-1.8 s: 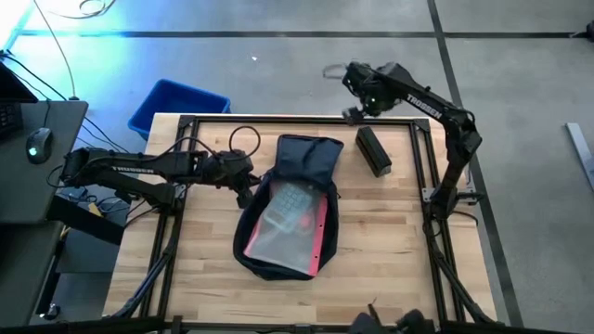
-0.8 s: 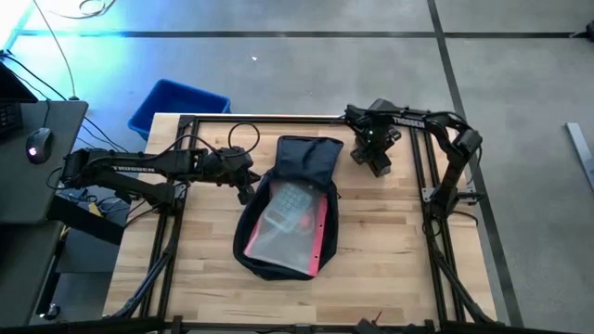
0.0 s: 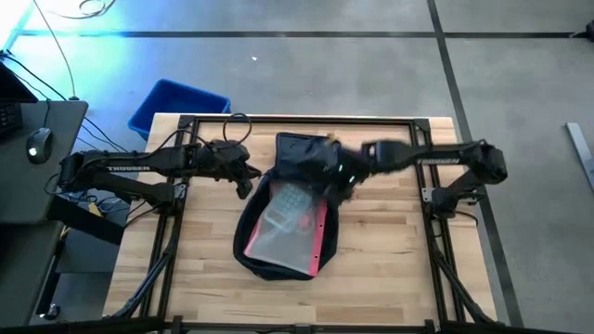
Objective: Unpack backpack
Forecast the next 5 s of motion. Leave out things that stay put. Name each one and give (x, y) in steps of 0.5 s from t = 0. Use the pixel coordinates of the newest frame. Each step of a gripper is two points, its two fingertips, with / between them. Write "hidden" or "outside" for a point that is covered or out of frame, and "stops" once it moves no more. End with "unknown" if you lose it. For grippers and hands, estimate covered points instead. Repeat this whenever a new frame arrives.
navy backpack: (291, 208) (291, 207) (282, 209) (272, 211) (268, 212) (268, 212) (267, 212) (268, 212) (266, 211) stops
translucent pouch with pink trim: (288, 229) (288, 229) (280, 230) (272, 232) (269, 232) stops
black rectangular case: (338, 184) (302, 199) (293, 207) (284, 215) (280, 215) stops
robot's left gripper: (260, 173)/(260, 173) (253, 176)/(253, 176) (245, 180)/(245, 180) (246, 179)/(246, 179) (244, 179)/(244, 179) (232, 184)/(232, 184) (239, 177)/(241, 179) (244, 177)/(245, 179) (247, 173)/(248, 174) (245, 167)/(249, 166) (265, 149)/(265, 151)
robot's right gripper: (328, 186)/(333, 178) (305, 196)/(310, 187) (303, 204)/(307, 192) (280, 220)/(285, 199) (272, 214)/(279, 194) (285, 166)/(296, 148) (287, 175)/(294, 156) (303, 164)/(311, 148) (296, 164)/(308, 160) (286, 159)/(298, 158) (270, 153)/(270, 151)

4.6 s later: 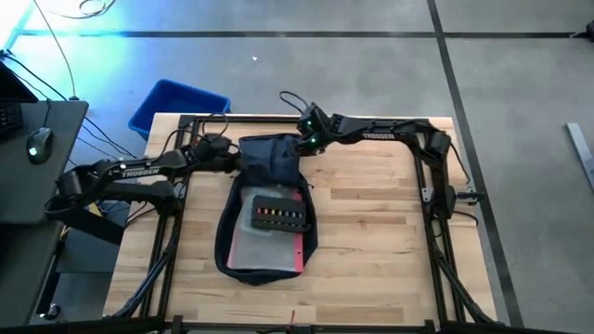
navy backpack: (267, 211) (265, 207) (266, 225) (265, 225) (265, 226) (265, 226) (265, 226) (272, 232) (283, 239) (304, 237) (329, 228)
translucent pouch with pink trim: (266, 232) (266, 232) (266, 232) hidden hidden hidden hidden (269, 244) hidden hidden hidden
robot's left gripper: (247, 164)/(251, 164) (263, 157)/(262, 158) (248, 209)/(248, 210) (235, 224)/(235, 226) (232, 232)/(231, 234) (226, 244)/(225, 245) (231, 250)/(231, 251) (249, 235)/(249, 236) (247, 238)/(247, 239) (253, 249)/(253, 250) (277, 274)/(277, 277)
robot's right gripper: (283, 157)/(294, 156) (273, 163)/(272, 161) (296, 217)/(295, 212) (303, 227)/(304, 221) (311, 252)/(307, 243) (315, 255)/(310, 246) (309, 258)/(308, 256) (310, 259)/(310, 259) (323, 272)/(323, 272) (359, 235)/(359, 234) (362, 203)/(365, 191)

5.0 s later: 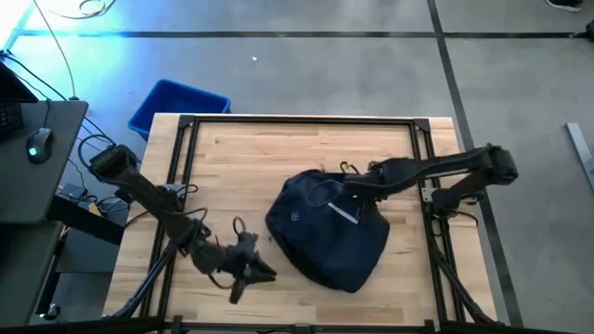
robot's left gripper: (277, 274)/(277, 277) (266, 228)/(262, 235) (272, 217)/(264, 226) (274, 217)/(270, 221) (278, 219)/(278, 219) (277, 224)/(277, 224) (278, 224)/(278, 224) (276, 223)/(276, 223) (276, 236)/(270, 243) (277, 234)/(272, 240) (274, 240)/(274, 240)
robot's right gripper: (362, 203)/(365, 191) (343, 241)/(343, 226) (326, 273)/(326, 258) (312, 278)/(314, 264) (296, 259)/(300, 247) (283, 230)/(288, 219) (282, 236)/(282, 231) (290, 248)/(290, 248) (297, 262)/(297, 262) (296, 270)/(296, 270) (322, 258)/(322, 258)

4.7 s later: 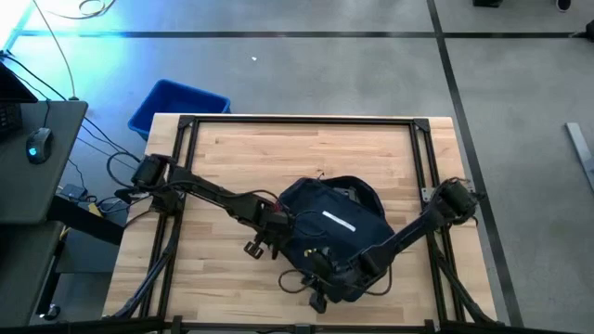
navy backpack: (335, 236) (328, 227) (320, 218) (313, 209) (313, 211) (314, 212) (315, 214) (314, 216) (312, 216) (310, 215) (307, 212)
robot's left gripper: (274, 237)/(274, 237) (277, 249)/(277, 249) (285, 252)/(285, 252) (282, 251)/(281, 254) (282, 251)/(282, 251) (276, 247)/(276, 247) (271, 248)/(271, 248) (277, 257)/(276, 265) (289, 253)/(290, 264) (283, 255)/(283, 256) (277, 252)/(277, 252)
robot's right gripper: (301, 280)/(301, 280) (333, 244)/(333, 244) (308, 261)/(309, 259) (289, 254)/(291, 242) (291, 254)/(290, 249) (293, 261)/(293, 260) (302, 262)/(302, 262) (295, 264)/(295, 264) (291, 255)/(291, 255) (305, 250)/(305, 250) (297, 257)/(297, 257)

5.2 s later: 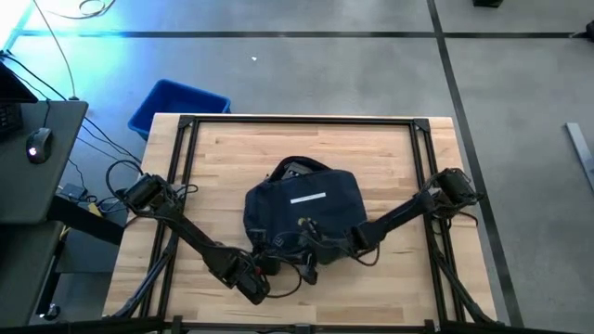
navy backpack: (305, 211) (305, 211) (305, 211) (303, 211) (300, 211) (298, 212) (315, 214) (308, 225) (303, 222) (299, 214) (298, 214)
robot's left gripper: (277, 252)/(277, 252) (278, 252)/(278, 252) (279, 251)/(279, 251) (272, 246)/(272, 246) (256, 249)/(256, 249) (258, 238)/(258, 238) (267, 214)/(267, 216) (281, 246)/(280, 254) (258, 196)/(259, 202) (247, 208)/(246, 216) (287, 254)/(285, 262)
robot's right gripper: (289, 255)/(290, 254) (288, 255)/(286, 248) (284, 258)/(283, 251) (287, 259)/(287, 259) (311, 257)/(311, 257) (350, 266)/(350, 266) (323, 271)/(323, 271) (307, 260)/(307, 260) (310, 269)/(310, 269) (297, 256)/(297, 256) (297, 264)/(297, 264)

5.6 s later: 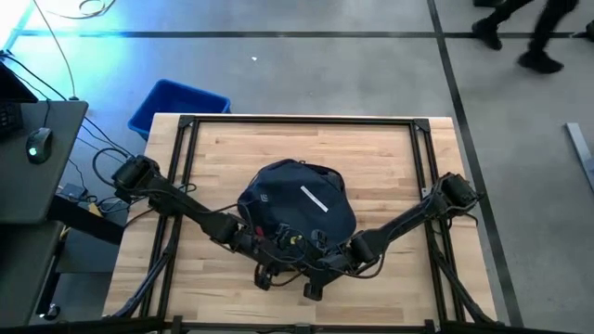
navy backpack: (298, 214) (298, 214) (297, 211) (296, 207) (295, 203) (294, 198) (294, 199) (293, 203) (289, 206) (293, 205) (298, 204)
robot's left gripper: (297, 262)/(294, 270) (297, 252)/(293, 262) (298, 254)/(298, 255) (283, 251)/(283, 251) (279, 229)/(279, 231) (264, 225)/(262, 236) (290, 244)/(288, 254) (285, 252)/(285, 252) (258, 244)/(258, 244) (250, 215)/(251, 220) (241, 209)/(243, 219)
robot's right gripper: (296, 266)/(296, 266) (296, 266)/(296, 266) (298, 266)/(298, 266) (325, 263)/(325, 263) (312, 268)/(312, 268) (290, 254)/(290, 254) (291, 258)/(291, 258) (314, 251)/(314, 251) (337, 248)/(337, 248) (310, 269)/(310, 269) (284, 243)/(284, 243)

